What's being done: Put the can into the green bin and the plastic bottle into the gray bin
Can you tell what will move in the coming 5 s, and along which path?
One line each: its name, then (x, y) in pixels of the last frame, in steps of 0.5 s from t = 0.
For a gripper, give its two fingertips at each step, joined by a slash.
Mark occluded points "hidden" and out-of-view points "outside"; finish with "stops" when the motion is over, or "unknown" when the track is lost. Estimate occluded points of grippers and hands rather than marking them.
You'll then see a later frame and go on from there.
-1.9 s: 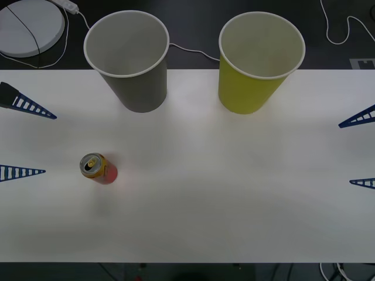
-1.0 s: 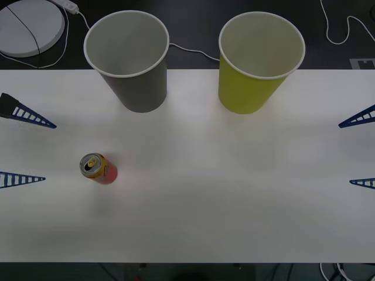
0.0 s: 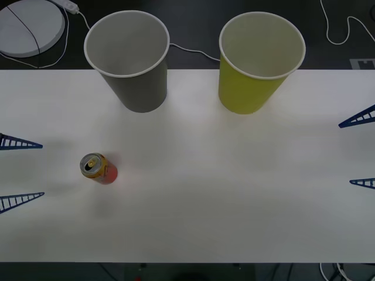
orange and red drink can: (98, 169) (98, 169) (98, 169) (98, 169) (98, 169) (98, 169) (98, 169) (98, 168) (98, 164) (80, 151) (61, 138)
robot's left gripper: (43, 192)/(42, 148) (47, 197)/(42, 156) (60, 202)/(51, 164) (76, 198)/(64, 163) (95, 193)/(80, 162) (107, 185)/(91, 155) (119, 180)/(102, 151) (117, 174)/(107, 156) (112, 165)/(109, 158) (95, 159)/(93, 151) (74, 146)/(73, 138)

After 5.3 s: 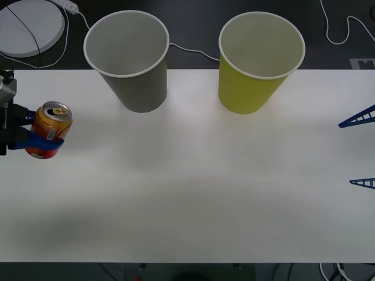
orange and red drink can: (49, 130) (55, 101) (60, 71) (128, 37) (193, 11) (246, 2) (258, 6) (261, 28) (253, 70) (249, 81) (247, 79)
robot's left gripper: (66, 138)/(65, 130) (59, 118)/(57, 110) (78, 86)/(75, 78) (141, 54)/(137, 45) (203, 22)/(197, 14) (258, 10)/(251, 3) (266, 17)/(259, 11) (274, 17)/(265, 9) (287, 20)/outside (231, 25)/outside (154, 41)/(144, 5)

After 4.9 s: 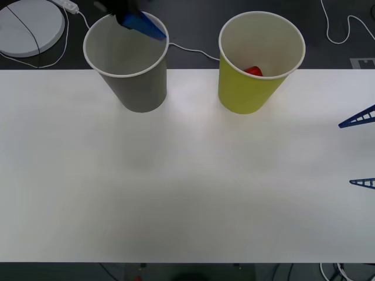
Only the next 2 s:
robot's left gripper: (164, 37)/(154, 0) (98, 60)/(94, 22) (60, 101)/(61, 56) (33, 144)/(42, 95) (27, 172)/(38, 121)

